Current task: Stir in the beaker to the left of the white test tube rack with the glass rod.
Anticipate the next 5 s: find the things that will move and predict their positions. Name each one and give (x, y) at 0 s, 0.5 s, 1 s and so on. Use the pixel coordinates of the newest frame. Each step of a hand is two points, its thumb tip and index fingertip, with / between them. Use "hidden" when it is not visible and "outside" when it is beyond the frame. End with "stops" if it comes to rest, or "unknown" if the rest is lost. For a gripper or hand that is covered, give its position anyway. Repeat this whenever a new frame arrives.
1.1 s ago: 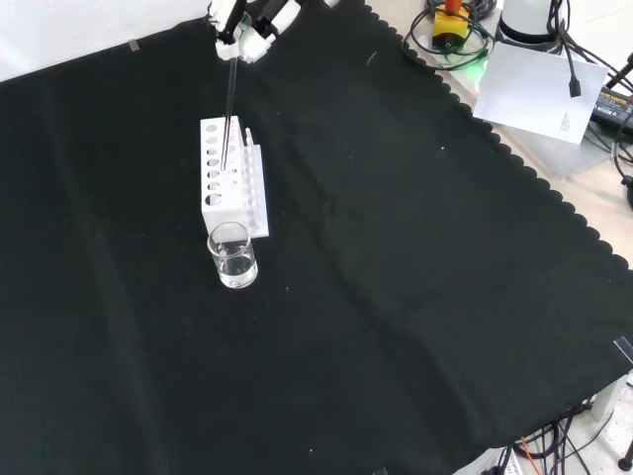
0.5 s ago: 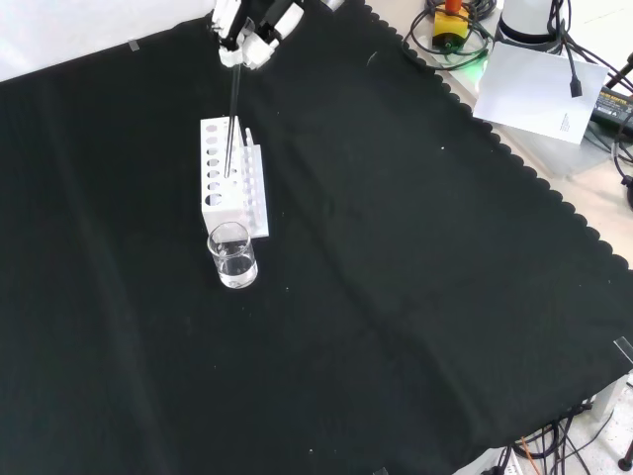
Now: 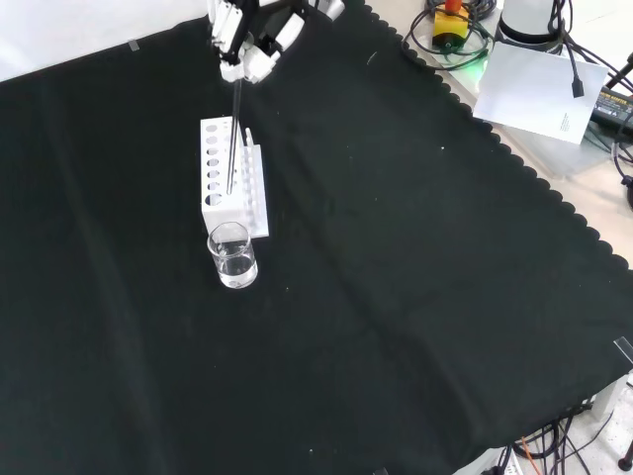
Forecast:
glass stirring rod: (235, 124) (236, 147) (226, 176) (225, 199) (226, 213) (225, 212) (227, 207) (229, 213) (228, 210) stops
white five-fingered robot hand: (250, 73)/(232, 74) (250, 97)/(232, 99) (238, 127)/(219, 129) (232, 152)/(215, 156) (232, 169)/(214, 174) (231, 169)/(213, 173) (233, 162)/(215, 167) (236, 170)/(218, 175) (234, 166)/(216, 170) stops

